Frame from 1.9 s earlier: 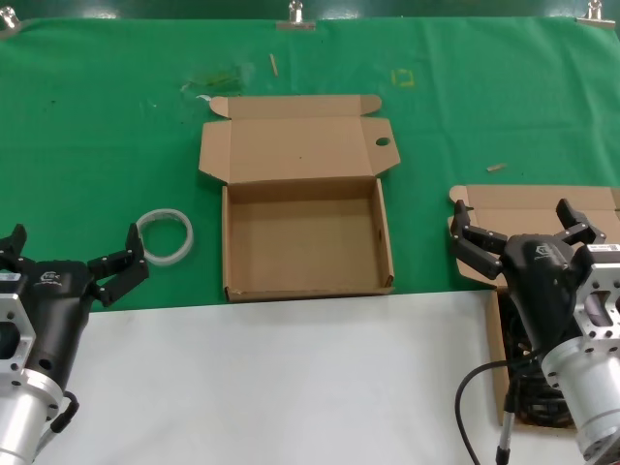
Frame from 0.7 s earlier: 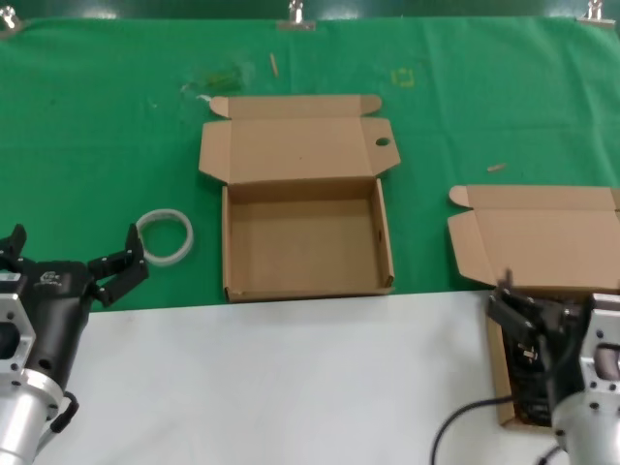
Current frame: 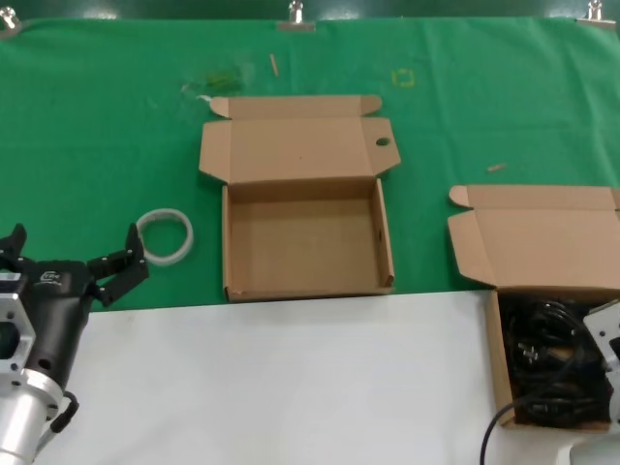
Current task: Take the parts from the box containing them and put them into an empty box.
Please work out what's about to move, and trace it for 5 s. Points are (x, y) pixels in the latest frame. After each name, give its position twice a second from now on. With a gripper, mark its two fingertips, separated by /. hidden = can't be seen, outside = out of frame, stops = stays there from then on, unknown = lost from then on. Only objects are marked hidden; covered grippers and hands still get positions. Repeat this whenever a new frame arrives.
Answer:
bundled black power cord: (577, 337) (577, 337) (577, 337) (577, 337) (577, 337) (578, 332) (538, 301) (436, 245) (334, 189) (329, 207) (321, 214)
robot's right gripper: (600, 363)/outside (608, 356)/outside (606, 348)/outside (600, 344)/outside (603, 343)/outside (604, 336)/outside (604, 331)/outside (557, 284)/(567, 276) (333, 205)/(343, 197) (324, 226)/(333, 218) (325, 230)/(334, 222)

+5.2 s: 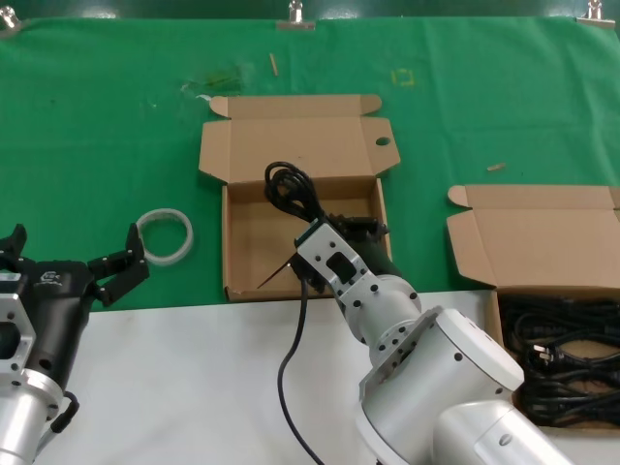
bundled black power cord: (317, 213) (284, 210) (290, 222) (303, 231) (331, 235) (326, 242) stops
robot's right gripper: (317, 229)/(326, 221) (284, 225)/(293, 217) (296, 239)/(305, 230) (297, 245)/(307, 235) (299, 250)/(318, 231) (297, 247)/(346, 209) (319, 219)/(396, 185) (354, 199)/(449, 176) (397, 190)/(496, 179) (440, 196)/(539, 194) (458, 203)/(556, 204)

